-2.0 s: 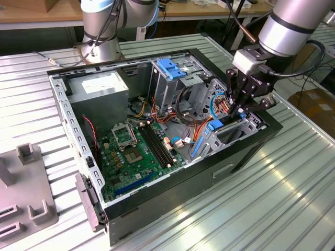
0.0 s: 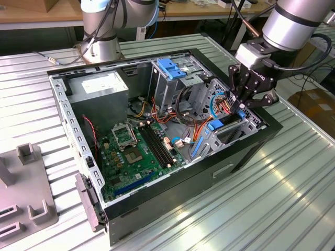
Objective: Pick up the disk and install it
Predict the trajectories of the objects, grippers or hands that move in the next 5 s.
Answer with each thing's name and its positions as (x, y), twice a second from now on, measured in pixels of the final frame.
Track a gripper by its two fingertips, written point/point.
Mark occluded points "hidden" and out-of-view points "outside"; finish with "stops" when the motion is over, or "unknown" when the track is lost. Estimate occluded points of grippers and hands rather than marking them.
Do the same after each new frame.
gripper: (236, 109)/(236, 109) (236, 109)/(236, 109) (236, 109)/(236, 109) (236, 109)/(236, 109) (236, 109)/(236, 109) (238, 105)/(238, 105) (238, 100)/(238, 100) (238, 96)/(238, 96) (236, 93)/(236, 93) (231, 88)/(231, 88) (230, 87)/(230, 87)

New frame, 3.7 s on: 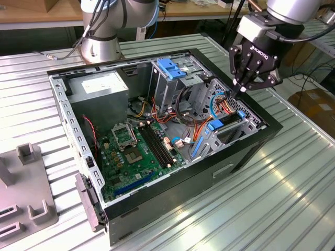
gripper: (237, 95)/(237, 95) (235, 92)/(235, 92) (230, 87)/(230, 87) (231, 88)/(231, 88) (229, 87)/(232, 89) (228, 88)/(232, 92) (227, 90)/(231, 93) (229, 94)/(229, 94) (229, 94)/(229, 94) (227, 93)/(231, 96) (227, 96)/(231, 98)

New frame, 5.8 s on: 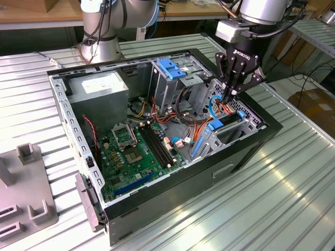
gripper: (228, 98)/(230, 99) (227, 99)/(229, 100) (226, 100)/(228, 101) (226, 100)/(227, 102) (227, 102)/(229, 104) (231, 106)/(232, 108) (232, 108)/(234, 109) (232, 108)/(234, 110) (231, 109)/(232, 110) stops

